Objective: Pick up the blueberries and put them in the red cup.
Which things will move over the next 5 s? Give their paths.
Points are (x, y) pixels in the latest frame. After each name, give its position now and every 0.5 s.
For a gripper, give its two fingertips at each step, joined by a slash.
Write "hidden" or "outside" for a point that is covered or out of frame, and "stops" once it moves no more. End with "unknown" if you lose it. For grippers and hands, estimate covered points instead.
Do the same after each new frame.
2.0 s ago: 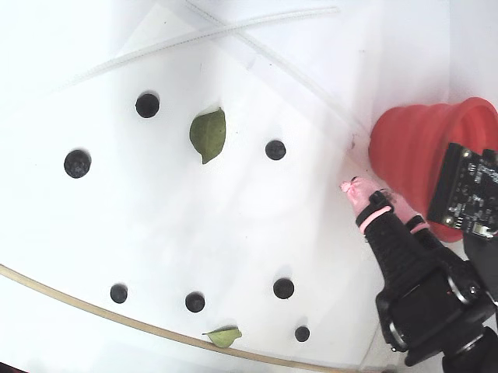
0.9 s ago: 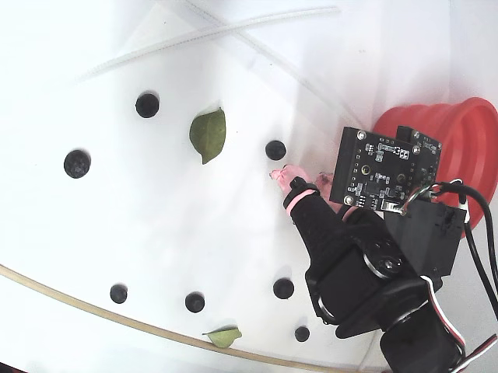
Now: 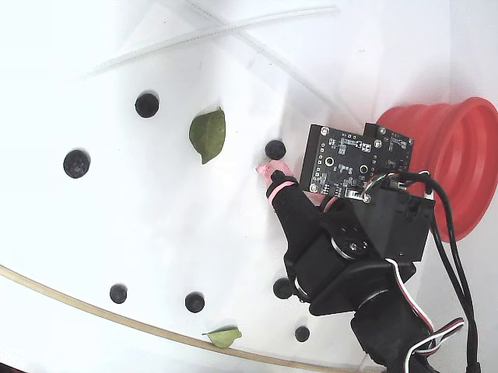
blueberry: (275, 150) (275, 150) (275, 150) (275, 150) (275, 150) hidden hidden (318, 162) (340, 165) hidden hidden
black gripper with pink fingertips: (265, 168)/(306, 174) (261, 157)/(300, 163) (252, 150)/(291, 156) (250, 146)/(288, 153) (253, 145)/(285, 152) (258, 147)/(285, 152) (268, 151)/(296, 157) (291, 156)/(322, 164) (319, 159)/(350, 168) (350, 164)/(379, 175) (374, 170)/(402, 182)

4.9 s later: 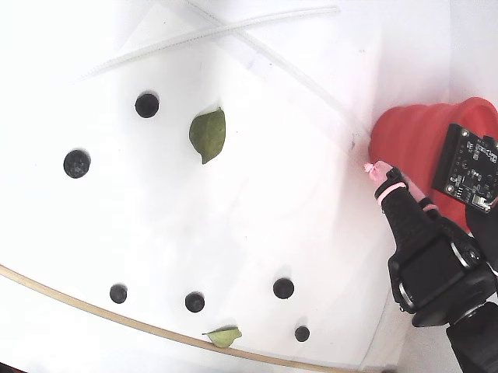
black gripper with pink fingertips: (374, 168)/(402, 180) (375, 180)/(403, 191) (412, 183)/(436, 196) (438, 187)/(456, 203) (452, 189)/(471, 208) (454, 192)/(478, 215) (458, 232)/(480, 254) (432, 279)/(458, 295) (401, 307)/(429, 318) (365, 330)/(397, 337) (343, 338)/(375, 344)

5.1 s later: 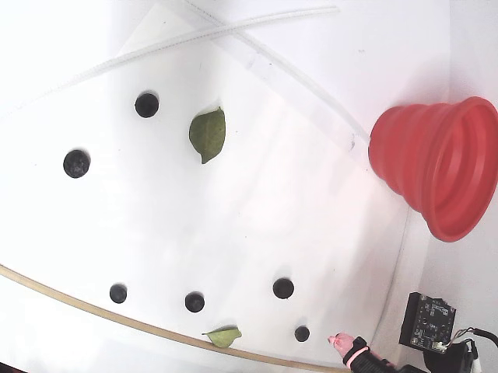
blueberry: (283, 288) (283, 288) (283, 288) (283, 288) (283, 288) (283, 288) hidden (284, 288) (285, 288) (294, 288) (315, 288)
black gripper with pink fingertips: (337, 340)/(369, 346) (310, 334)/(341, 339) (291, 327)/(321, 333) (281, 315)/(310, 323) (277, 300)/(304, 311) (275, 289)/(301, 303) (270, 283)/(295, 298) (267, 282)/(290, 295) (268, 281)/(289, 293) (277, 281)/(297, 293) (298, 281)/(318, 293)

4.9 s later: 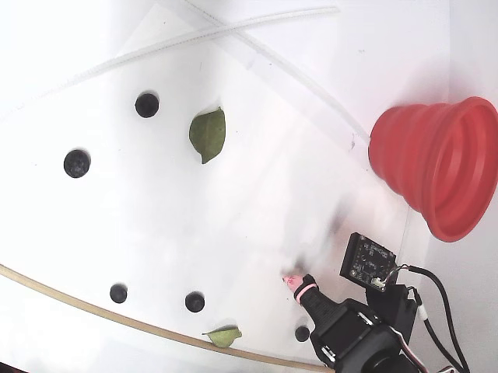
blueberry: (308, 288) (335, 289) (356, 291) (384, 283) (416, 267) (434, 253) (444, 244) hidden hidden hidden hidden
black gripper with pink fingertips: (291, 281)/(311, 292) (318, 282)/(338, 294) (339, 286)/(360, 297) (366, 278)/(386, 289) (399, 261)/(417, 273) (417, 247)/(435, 260) (427, 238)/(444, 252) (449, 226)/(465, 242) (470, 214)/(485, 235) (464, 214)/(483, 238) (441, 230)/(463, 252)

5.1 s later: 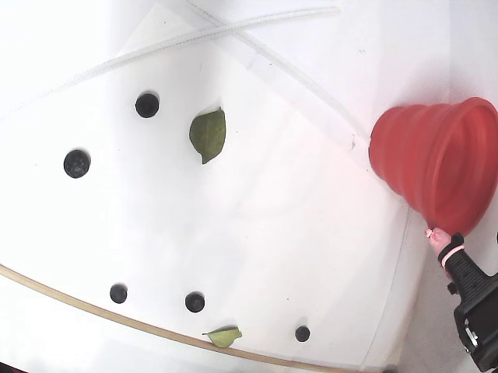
black gripper with pink fingertips: (435, 234)/(458, 256) (420, 266)/(445, 284) (401, 298)/(428, 312) (365, 325)/(395, 335) (345, 335)/(375, 343) (329, 340)/(358, 348) (311, 340)/(338, 348) (292, 336)/(317, 344) (296, 327)/(321, 338) (292, 328)/(314, 340) (289, 329)/(310, 340)

